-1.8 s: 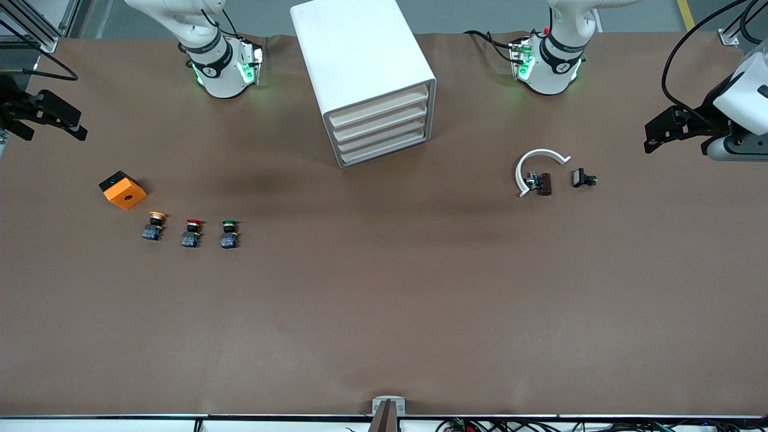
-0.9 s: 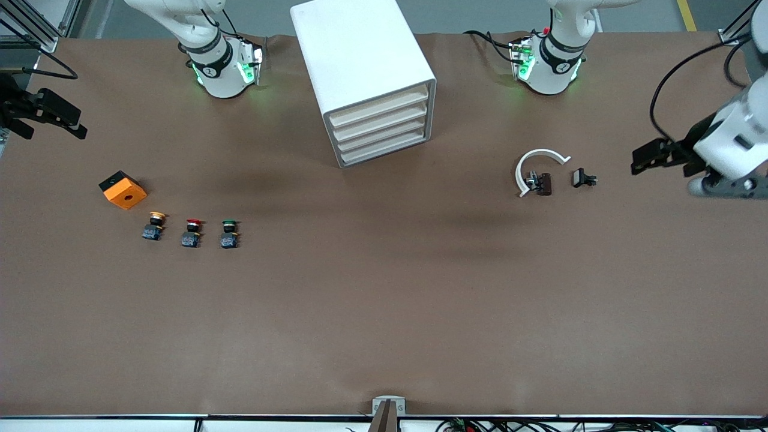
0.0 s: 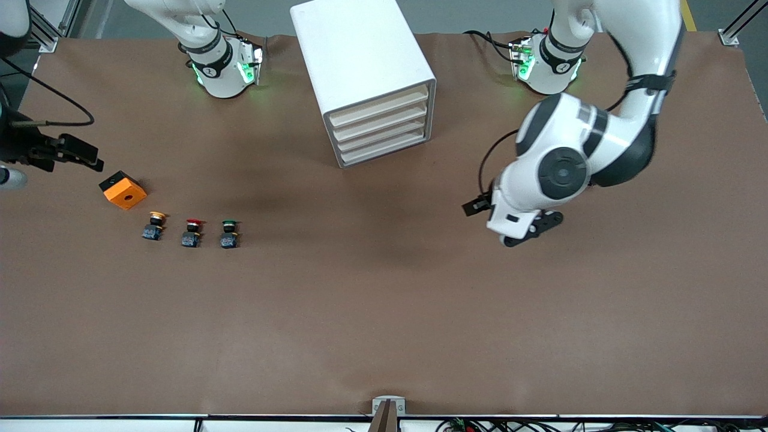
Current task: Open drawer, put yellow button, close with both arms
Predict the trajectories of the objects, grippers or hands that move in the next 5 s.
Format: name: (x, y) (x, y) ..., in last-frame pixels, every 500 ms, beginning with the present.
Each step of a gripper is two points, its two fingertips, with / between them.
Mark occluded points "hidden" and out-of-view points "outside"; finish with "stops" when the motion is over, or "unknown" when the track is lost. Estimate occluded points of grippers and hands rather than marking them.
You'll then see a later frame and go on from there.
white drawer: (373, 85) (373, 85) (373, 85) (373, 85) (373, 85) (373, 85) (373, 85) (379, 102) (386, 118) stops
robot's left gripper: (472, 206)/(506, 190) (442, 200)/(452, 165) (419, 171)/(417, 141) (400, 157)/(394, 130) (388, 133)/(382, 108) (376, 109)/(374, 99) (376, 105)/(375, 103) (385, 120)/(384, 117) (392, 139)/(392, 137) (392, 144)/(391, 142) (397, 158)/(393, 145)
robot's right gripper: (51, 167)/(98, 167) (57, 187)/(101, 188) (49, 203)/(93, 206) (72, 226)/(110, 230) (104, 246)/(137, 250) (118, 244)/(148, 250) (129, 241)/(158, 245) (132, 236)/(161, 239) (135, 233)/(162, 236) (142, 236)/(155, 237) (130, 236)/(143, 238)

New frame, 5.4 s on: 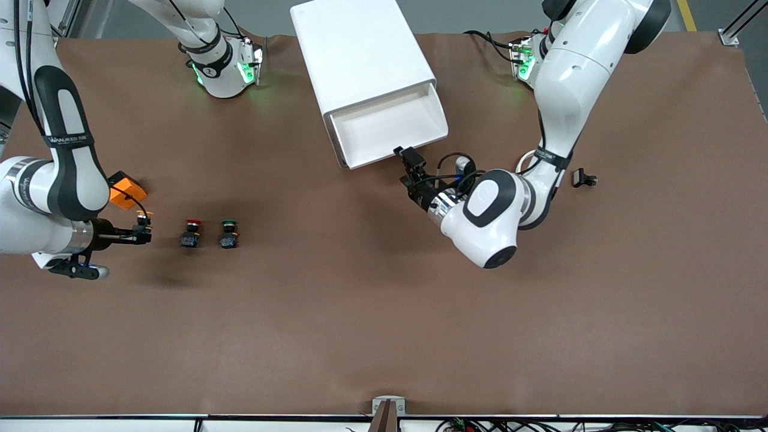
yellow button: (142, 227) (184, 208) (277, 162) (366, 128) (411, 119) (413, 124) (411, 126) (409, 128) (409, 128) hidden hidden
robot's left gripper: (401, 175)/(395, 149) (431, 205)/(423, 175) (477, 221)/(475, 182) (513, 225)/(521, 183) (534, 224)/(556, 188) (527, 222)/(555, 189) (492, 216)/(523, 189) (462, 208)/(495, 190) (435, 188)/(469, 175) (410, 159)/(445, 151) (410, 157)/(444, 150)
robot's right gripper: (132, 235)/(145, 237) (161, 219)/(174, 225) (256, 171)/(269, 181) (358, 123)/(369, 135) (397, 121)/(405, 133) (397, 124)/(405, 136) (393, 121)/(405, 141) (382, 119)/(405, 145) (338, 149)/(372, 168) (230, 190)/(272, 197) (117, 203)/(164, 200)

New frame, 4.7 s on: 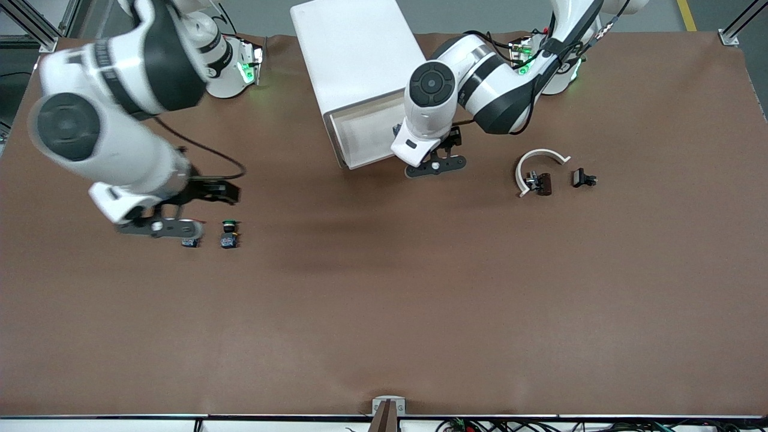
white drawer: (388, 124) (388, 124) (383, 113) (377, 96) (374, 87) stops
robot's left gripper: (408, 155)/(443, 148) (409, 157)/(443, 150) (398, 146)/(433, 140) (383, 125)/(417, 120) (378, 122)/(412, 117) (404, 165)/(438, 154) (504, 210)/(539, 193) (593, 209)/(632, 193) (633, 180)/(680, 170) (644, 150)/(695, 148) (631, 132)/(681, 130)
robot's right gripper: (190, 197)/(234, 200) (93, 200)/(140, 198) (56, 192)/(104, 194) (51, 187)/(100, 189) (27, 159)/(79, 163) (15, 139)/(65, 144) (1, 134)/(52, 138) (10, 134)/(61, 138) (18, 123)/(68, 126) stops

